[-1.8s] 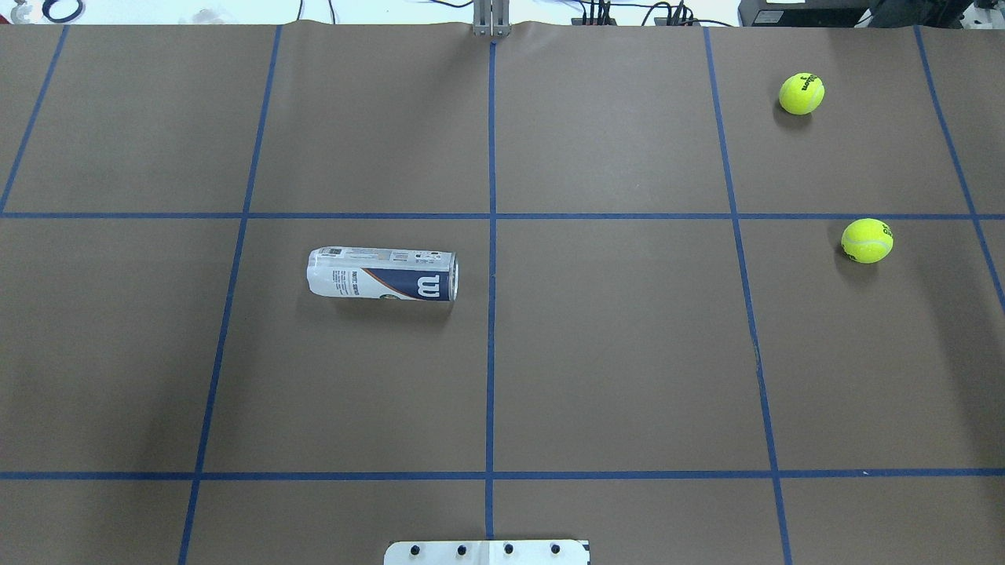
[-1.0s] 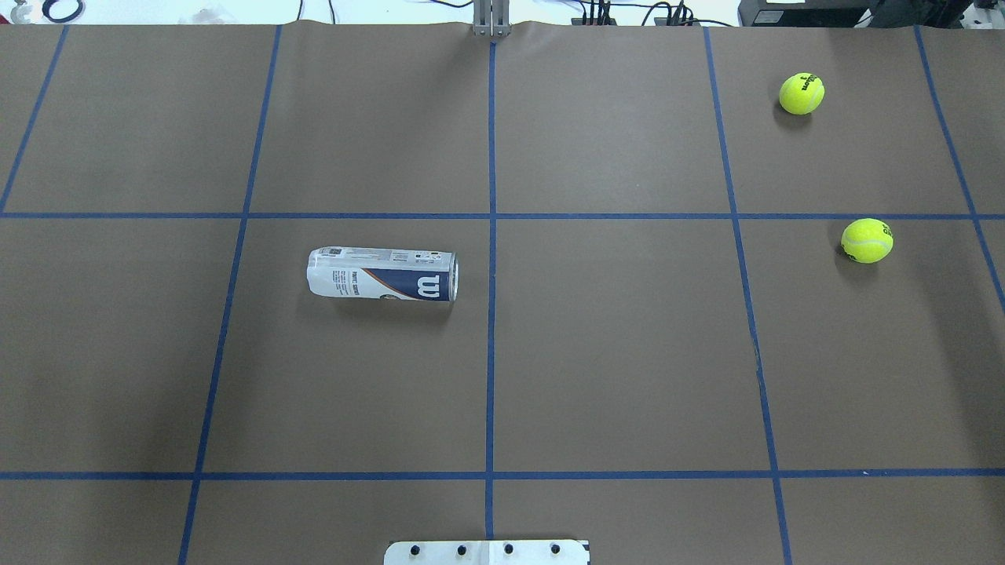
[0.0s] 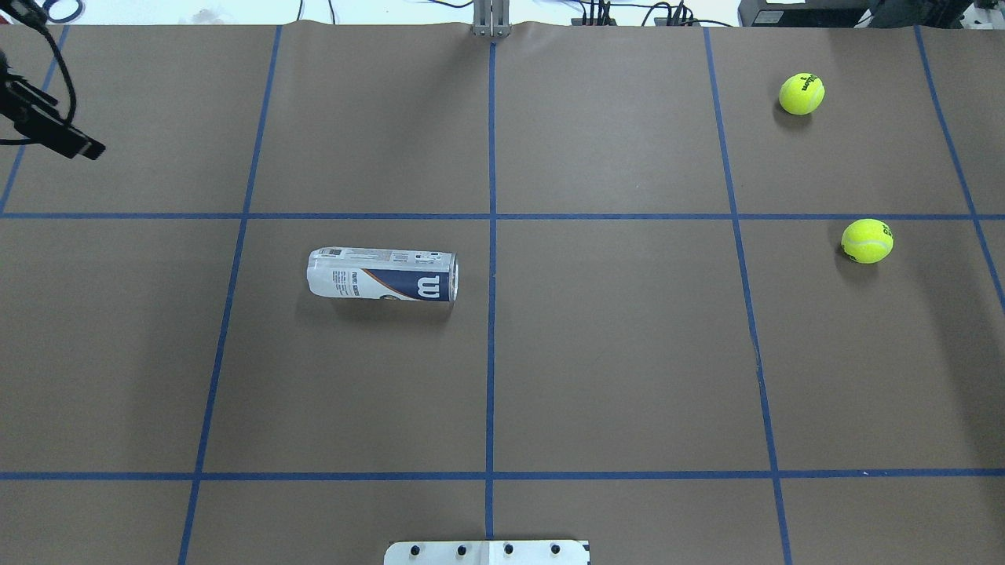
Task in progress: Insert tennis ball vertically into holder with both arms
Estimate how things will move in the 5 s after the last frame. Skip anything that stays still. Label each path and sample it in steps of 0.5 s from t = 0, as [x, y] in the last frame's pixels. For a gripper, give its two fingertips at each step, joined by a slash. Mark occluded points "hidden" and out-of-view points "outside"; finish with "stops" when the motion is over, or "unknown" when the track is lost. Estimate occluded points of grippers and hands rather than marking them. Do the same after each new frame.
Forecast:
robot's left gripper: [52, 109]/[95, 151] [284, 167]/[306, 219] [411, 183]/[421, 242] [448, 204]/[454, 262] [449, 216]/[452, 273] [453, 232]/[453, 288] [455, 241]/[455, 297] [455, 247]/[454, 302] [456, 251]/[456, 306] stops

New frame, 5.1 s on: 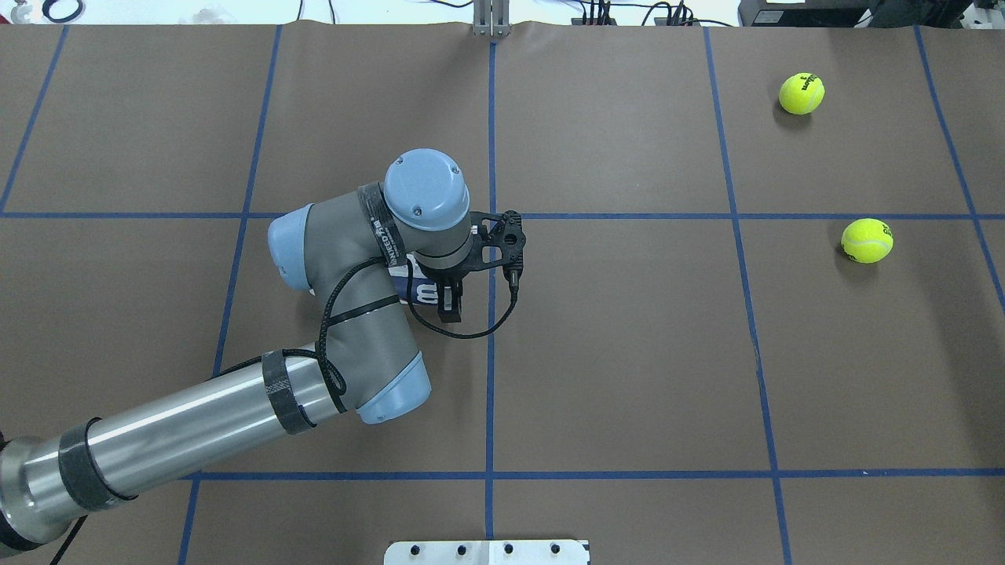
white and blue tennis ball can: [383, 279] [415, 248] [447, 217] [465, 181] [478, 144] [473, 156] [468, 176] [468, 188] [467, 195] [467, 201] [464, 207]
robot's left gripper: [454, 258]/[454, 310] [468, 255]/[468, 300] [508, 190]/[518, 241] [516, 107]/[548, 156] [486, 66]/[528, 108] [455, 89]/[494, 123] [452, 121]/[490, 153] [452, 132]/[489, 164] [452, 143]/[489, 175] [453, 146]/[489, 178] [450, 151]/[490, 186]

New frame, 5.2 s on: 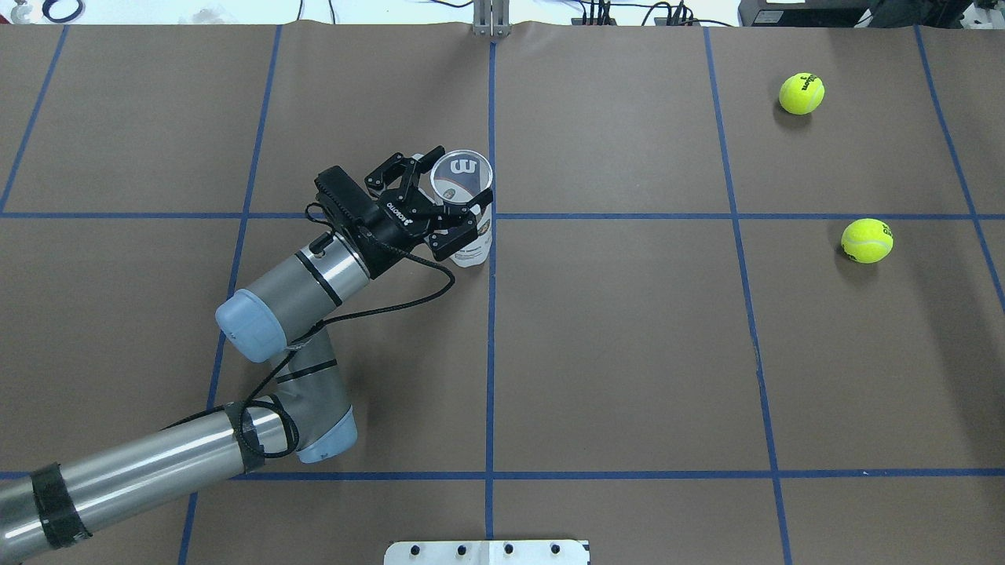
robot's left gripper: [449, 152]/[491, 189] [453, 146]/[498, 186] [446, 102]/[498, 147] [336, 143]/[385, 187] [294, 210]/[335, 248] [292, 225]/[332, 262] stops
robot's right gripper: outside outside outside outside outside [976, 241]/outside [916, 252]/[970, 246] [874, 249]/[926, 239] [864, 250]/[917, 239] [851, 247]/[903, 236] [847, 254]/[899, 242]

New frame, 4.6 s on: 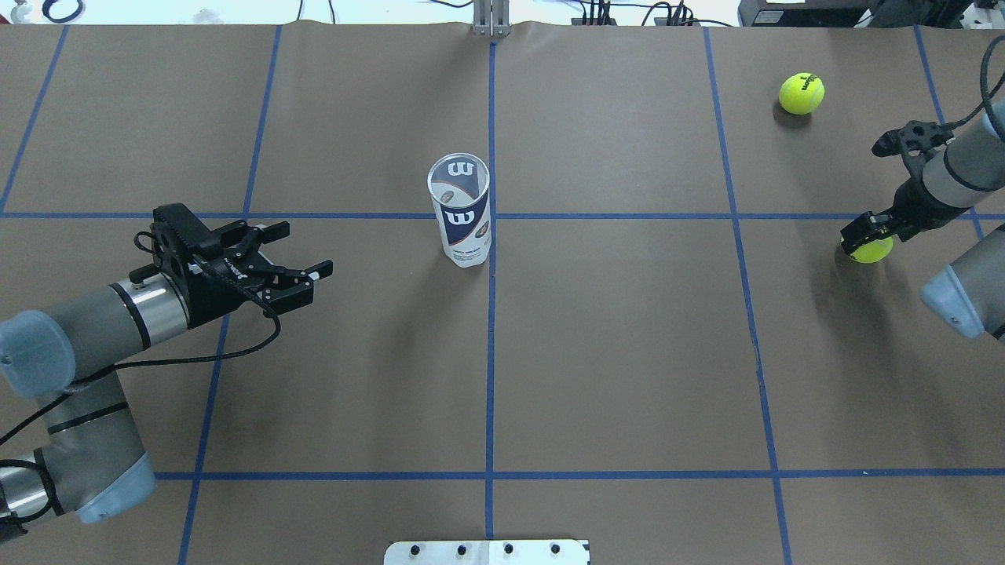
yellow tennis ball: [867, 240] [863, 239] [846, 212] [819, 167] [786, 143] [755, 125] [734, 123] [716, 124] [712, 125] stops
robot's left gripper: [292, 228]/[332, 264] [292, 228]/[332, 265] [297, 226]/[337, 263] [336, 220]/[375, 256] [380, 233]/[418, 270] [418, 241]/[455, 280] [438, 234]/[475, 273] [431, 222]/[469, 261] [434, 220]/[472, 258] [440, 213]/[478, 251] [437, 209]/[475, 246]
robot's right gripper: [850, 249]/[902, 237] [845, 253]/[895, 241] [839, 232]/[875, 223] [801, 178]/[837, 173] [759, 143]/[796, 143] [733, 131]/[771, 132] [708, 126]/[746, 130] [693, 127]/[732, 131] [686, 128]/[725, 133] stops

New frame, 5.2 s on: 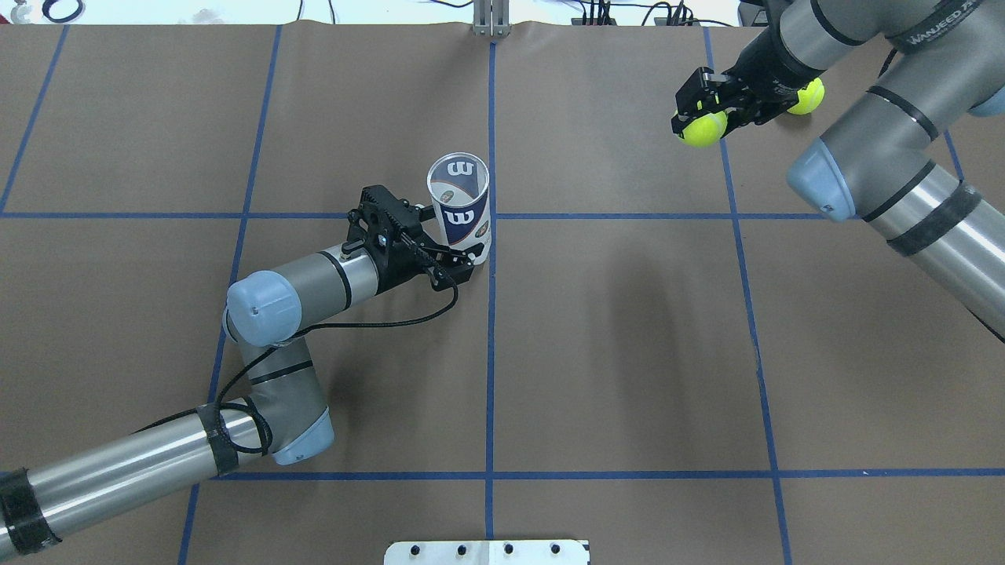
yellow tennis ball: [702, 124] [689, 118] [664, 116] [626, 116] [596, 114] [566, 113] [531, 114] [490, 125] [472, 137] [466, 148] [464, 166]
robot's left gripper: [443, 209]/[481, 246] [455, 208]/[493, 245] [456, 207]/[494, 244] [454, 208]/[492, 244] [454, 209]/[493, 245] [455, 209]/[493, 245] [462, 212]/[491, 239] stops
robot's right gripper: [678, 128]/[716, 132] [665, 121]/[705, 126] [639, 114]/[679, 122] [599, 115]/[641, 126] [567, 113]/[611, 125] [536, 110]/[582, 122] [501, 112]/[548, 124] [458, 123]/[506, 133] [441, 135]/[490, 144] [439, 145]/[487, 152] [429, 140]/[497, 152]

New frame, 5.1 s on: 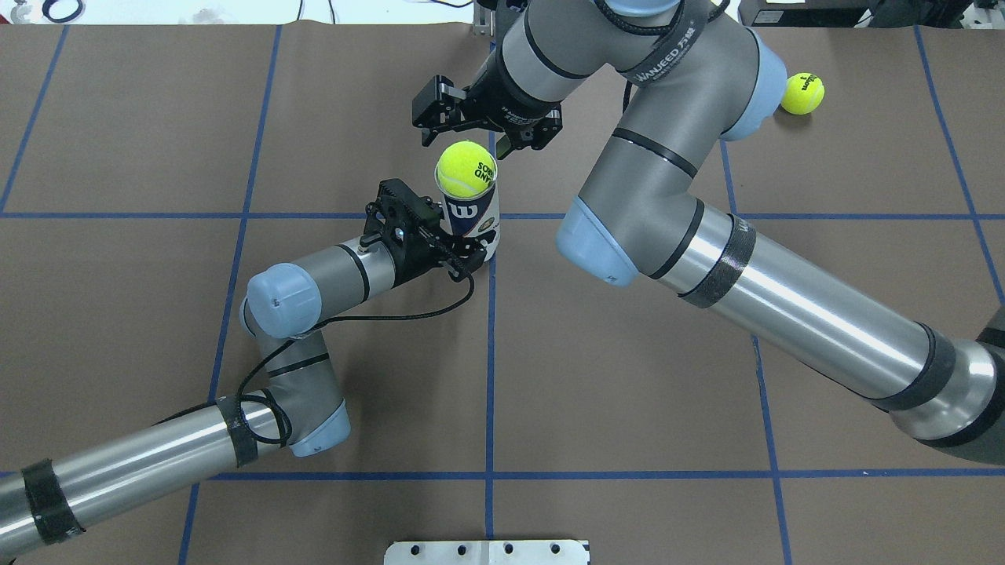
yellow tennis ball: [465, 169] [465, 169] [465, 168] [465, 175] [466, 200] stops
robot's right gripper: [428, 140]/[497, 152] [430, 138]/[497, 150] [448, 138]/[472, 143] [463, 146]/[463, 146] [462, 159]/[462, 159] [522, 92]/[522, 92] [706, 26]/[707, 26] [739, 41]/[779, 37] [764, 59]/[818, 48] [783, 77]/[835, 62] [788, 87]/[840, 69]

